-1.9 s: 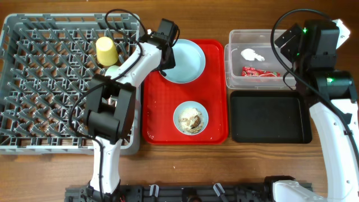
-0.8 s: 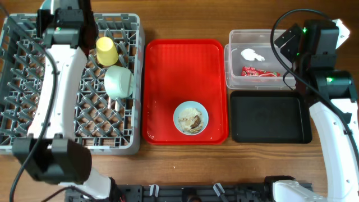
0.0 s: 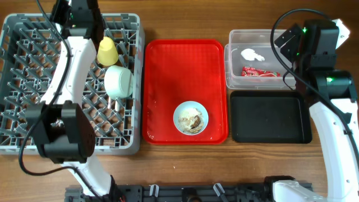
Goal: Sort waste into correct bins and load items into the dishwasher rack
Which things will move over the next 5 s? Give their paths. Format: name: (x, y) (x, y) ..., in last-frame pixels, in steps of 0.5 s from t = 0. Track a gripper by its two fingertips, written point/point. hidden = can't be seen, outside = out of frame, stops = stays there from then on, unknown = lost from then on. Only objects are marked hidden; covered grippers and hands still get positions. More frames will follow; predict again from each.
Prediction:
light blue bowl: (191, 118) (191, 118) (191, 118) (191, 118) (191, 118) hidden hidden (193, 120) (225, 110) (252, 104) (264, 105)
rice and food scraps: (191, 120) (191, 120) (191, 120) (191, 120) (191, 120) hidden hidden hidden hidden (254, 107) (268, 109)
robot's left gripper: (54, 9)/(54, 9) (57, 19)/(57, 19) (107, 36)/(129, 48) (17, 51)/(43, 25) (8, 65)/(29, 36) stops
robot's right gripper: (290, 32)/(314, 55) (290, 32)/(314, 55) (290, 32)/(314, 55) (290, 32)/(314, 55) (241, 66)/(263, 84) (160, 134)/(186, 124) (169, 123)/(173, 121) (178, 129)/(178, 128) (188, 109)/(189, 109) (237, 92)/(237, 92) (264, 102)/(264, 102)

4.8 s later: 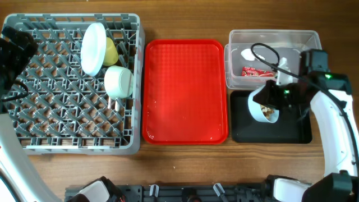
light blue bowl: (264, 105) (264, 103) (267, 104) (270, 105) (269, 98) (258, 98) (257, 97) (245, 100) hidden hidden (182, 117)
rice and food scraps: (268, 109) hidden hidden (280, 119) (279, 120) (277, 117) stops
robot's right gripper: (254, 99)/(254, 99) (266, 99)/(266, 99) (279, 94)/(279, 94) (273, 100)/(273, 100) (274, 95)/(274, 96) (262, 92)/(262, 92) (264, 88)/(264, 88) (262, 91)/(262, 91) (187, 114)/(188, 114) (196, 87)/(222, 84) (259, 78)/(291, 87)

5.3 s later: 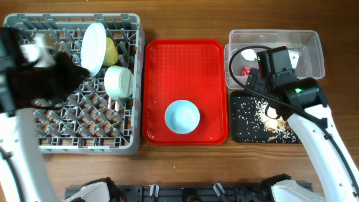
light blue bowl: (182, 117) (182, 117) (183, 117) (183, 117) (163, 108) (96, 104) (59, 108) (57, 103) (79, 103) (89, 104) (90, 103)
robot's left gripper: (88, 71)/(88, 71) (167, 102)/(175, 101) (162, 118)/(170, 117) (165, 119)/(169, 119) (136, 93)/(136, 93) (62, 85)/(62, 85) (40, 113)/(40, 113) (48, 103)/(48, 103) (96, 100)/(107, 104) (79, 68)/(111, 56) (73, 71)/(103, 56)

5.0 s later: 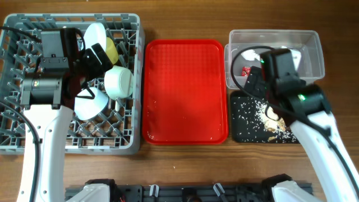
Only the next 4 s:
robot's left gripper: (73, 71)/(103, 56) (74, 71)/(103, 56) (74, 71)/(103, 56) (74, 71)/(103, 56) (74, 71)/(103, 56) (60, 133)/(91, 120) (95, 106)/(120, 103) (96, 104)/(127, 109) (90, 105)/(122, 108)
robot's right gripper: (256, 76)/(287, 85) (277, 90)/(312, 89) (244, 106)/(272, 101) (248, 106)/(280, 99) stops

